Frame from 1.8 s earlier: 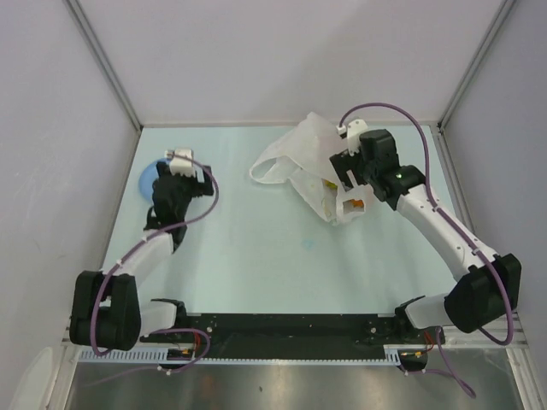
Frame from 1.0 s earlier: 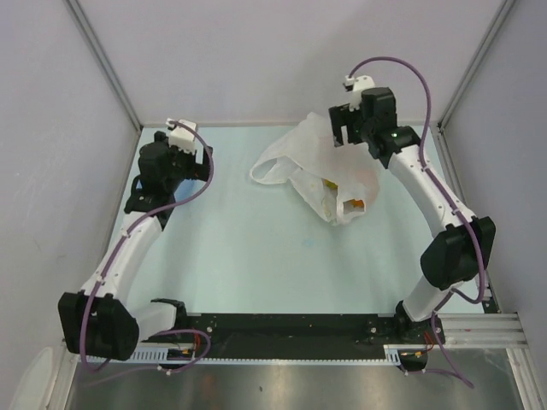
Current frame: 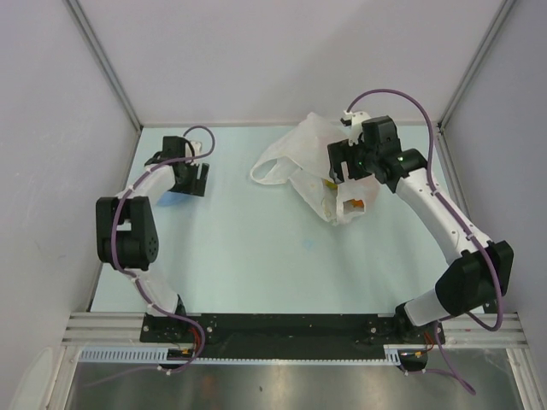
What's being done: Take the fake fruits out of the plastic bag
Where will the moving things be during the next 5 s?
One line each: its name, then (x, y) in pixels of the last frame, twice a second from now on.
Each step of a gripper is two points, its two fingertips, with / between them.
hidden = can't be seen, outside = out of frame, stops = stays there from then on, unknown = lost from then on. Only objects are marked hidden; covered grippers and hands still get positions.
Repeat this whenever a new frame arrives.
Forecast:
blue plate: (168, 181) (168, 181) (200, 196) (251, 221) (280, 251) (292, 272) stops
white plastic bag: (320, 167) (320, 167) (320, 167) (320, 167) (320, 167) (320, 167) (320, 167) (320, 167) (303, 161) (275, 151) (259, 163)
robot's left gripper: (179, 191)/(201, 194) (186, 191)/(191, 194) (196, 201)/(196, 201) (258, 248)/(258, 248) (287, 300)/(286, 305) (272, 175)/(286, 196) (236, 164)/(256, 165) (255, 163)/(267, 164) (269, 157)/(269, 157) (234, 76)/(234, 76) (229, 131)/(229, 131)
robot's right gripper: (332, 174)/(358, 165) (330, 177)/(355, 168) (329, 177)/(355, 168) (337, 168)/(363, 161) (339, 158)/(365, 152) (345, 158)/(374, 150) (333, 218)/(353, 209) (325, 213)/(339, 209) (318, 159)/(321, 158) (321, 84)/(321, 84) (287, 171)/(302, 160)

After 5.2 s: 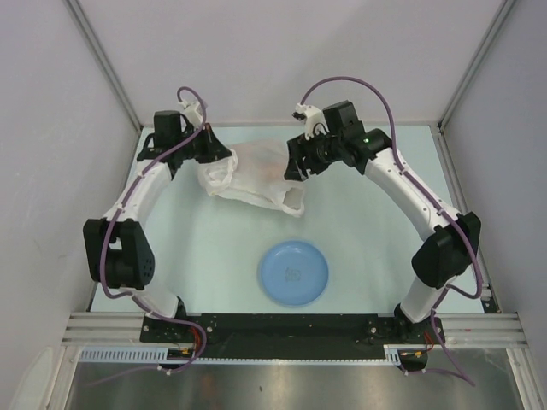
white plastic bag: (255, 175) (254, 176) (250, 174) (271, 151) (282, 158) (279, 159) (277, 156) (278, 153) (279, 156) (282, 160) (287, 160)
toy pineapple: hidden (270, 188) (266, 185) (289, 153) (295, 153) (294, 157) (289, 155) (288, 151) (293, 152) (305, 185) (316, 217)
yellow mango: hidden hidden (243, 183) (267, 161) hidden hidden (269, 165) (267, 163) (267, 166) (269, 172) (271, 175)
robot's left gripper: (231, 153)/(231, 153) (227, 155)/(227, 155) (225, 140)/(225, 140) (229, 98)/(229, 98) (256, 177)/(256, 177) (252, 166)/(252, 166) (240, 168)/(240, 168) (238, 170)/(238, 170) (247, 166)/(247, 166) (252, 156)/(252, 156) (251, 157)/(251, 157)
robot's right gripper: (286, 177)/(301, 167) (277, 200)/(291, 185) (285, 179)/(285, 179) (327, 105)/(327, 105) (318, 152)/(335, 142) (301, 162)/(306, 158) (292, 155)/(311, 138) (285, 156)/(299, 140) (290, 158)/(302, 142) (308, 190)/(320, 174) (326, 238)/(334, 215)

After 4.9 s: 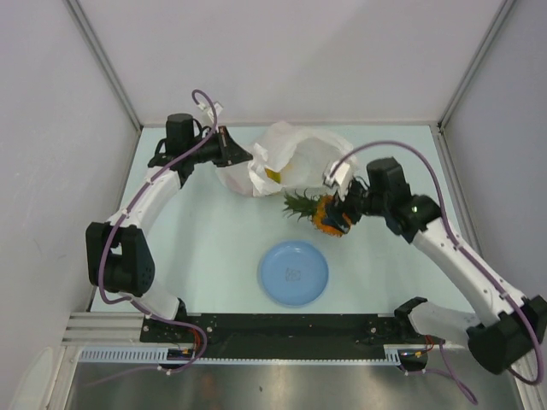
toy pineapple: (320, 213) (304, 232) (294, 239) (291, 240) (291, 240) (281, 232) (283, 232) (288, 247) (283, 256) (285, 259) (283, 263)
robot's left gripper: (251, 157)/(251, 157) (242, 163)/(252, 162) (246, 223)/(253, 221) (261, 230)/(264, 228) (258, 229)/(262, 225) (266, 233)/(266, 233) (271, 216)/(271, 216) (276, 242)/(276, 242) (270, 244)/(270, 244) (267, 235)/(270, 249) (259, 185)/(273, 201)
robot's right gripper: (323, 219)/(333, 198) (312, 242)/(317, 219) (299, 245)/(305, 222) (298, 246)/(304, 224) (298, 247)/(304, 224) (299, 246)/(304, 223) (326, 225)/(340, 196) (354, 199)/(380, 185) (359, 194)/(386, 184) (358, 198)/(385, 189) (347, 190)/(371, 182)

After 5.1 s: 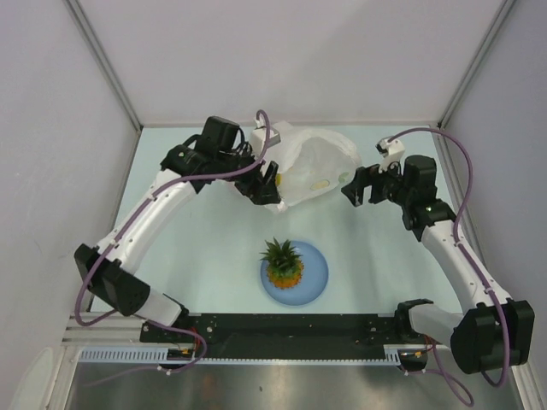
white plastic bag: (292, 164) (289, 163) (284, 161) (292, 163) (280, 162) (285, 161) (280, 155) (286, 156) (280, 169) stops
yellow mango: (272, 178) hidden hidden (273, 174) (269, 169) (279, 167) (303, 181) (324, 222) (323, 238) (314, 263) (309, 258)
green round fruit: hidden hidden hidden hidden hidden hidden hidden (246, 161) (242, 168) (244, 171) (244, 173)
robot's left gripper: (266, 186)/(280, 200) (275, 191)/(293, 196) (284, 184)/(284, 184) (253, 196)/(253, 196) (245, 195)/(245, 195) (244, 196)/(244, 196) (248, 177)/(248, 177) (250, 173)/(250, 173) (239, 171)/(239, 171) (237, 186)/(237, 186) (236, 186)/(236, 186)
robot's right gripper: (343, 188)/(366, 179) (309, 187)/(330, 174) (300, 182)/(320, 174) (279, 175)/(298, 167) (266, 175)/(284, 167) (276, 177)/(287, 170) (303, 174)/(315, 163) (330, 241)/(342, 231) (322, 246)/(336, 240) (315, 275)/(328, 270) (307, 265)/(320, 262)

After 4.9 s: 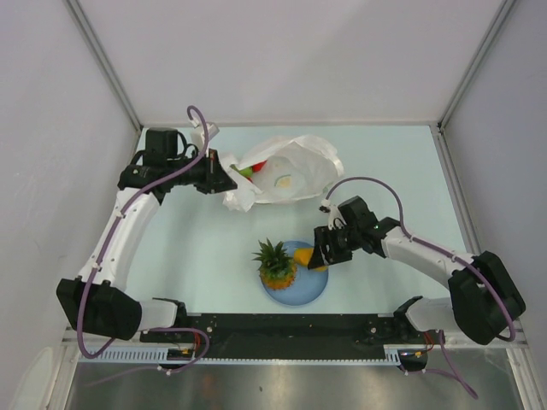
white plastic bag: (282, 170) (282, 170) (281, 171) (277, 175) (277, 175) (297, 175) (322, 181) (323, 177) (312, 170) (311, 166) (315, 159)
red bell pepper: (256, 164) (256, 164) (255, 166) (250, 176) (255, 176) (284, 174) (312, 182) (316, 185) (312, 179) hidden hidden
green round fruit: (244, 173) (244, 173) (244, 173) hidden hidden hidden (332, 177) (325, 176) (313, 171) (308, 166) (307, 163)
robot's left gripper: (236, 185)/(236, 185) (237, 187)/(237, 187) (239, 187)/(239, 187) (239, 195)/(239, 195) (236, 199)/(236, 199) (286, 167)/(286, 167) (281, 193)/(281, 193) stops
robot's right gripper: (310, 267)/(322, 264) (301, 264)/(316, 260) (306, 254)/(325, 246) (297, 211)/(307, 202) (311, 185)/(319, 181) (394, 158)/(407, 157) (343, 196)/(358, 191) (320, 188)/(340, 186) (300, 177)/(322, 176) (294, 173)/(311, 172) (310, 166)/(315, 165)

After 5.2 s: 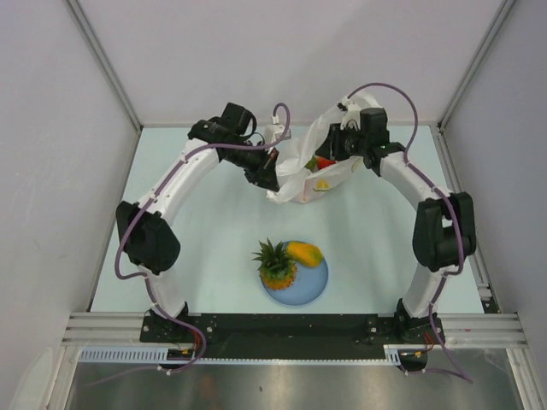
white plastic bag: (318, 154) (319, 157) (311, 167) (307, 169) (312, 162) (324, 189) (331, 192) (332, 188) (332, 193) (329, 199) (330, 200)
red bell pepper: (325, 164) hidden (305, 179) (306, 178) (312, 160) (317, 176) (318, 222) (315, 265) hidden hidden (306, 277)
green round fruit: (310, 164) (307, 163) hidden hidden (311, 167) hidden (326, 183) (325, 184) (326, 187) stops
small red fruit: hidden hidden hidden hidden (330, 167) hidden (349, 185) (349, 186) (346, 188) hidden (343, 190)
robot's left gripper: (279, 190)/(279, 190) (278, 189)/(278, 189) (267, 201)/(267, 201) (266, 204)/(266, 204) (266, 202)/(266, 202) (269, 193)/(269, 193) (279, 173)/(279, 173) (277, 173)/(277, 173) (269, 186)/(269, 186) (266, 193)/(266, 193) (270, 192)/(270, 192)
robot's right gripper: (316, 153)/(321, 152) (314, 162)/(321, 159) (291, 183)/(313, 175) (293, 188)/(311, 183) (305, 165)/(322, 160) (310, 193)/(323, 175) (313, 226)/(319, 200) (327, 284)/(315, 260) (328, 285)/(317, 263) (326, 291)/(312, 265) (339, 288)/(324, 260)

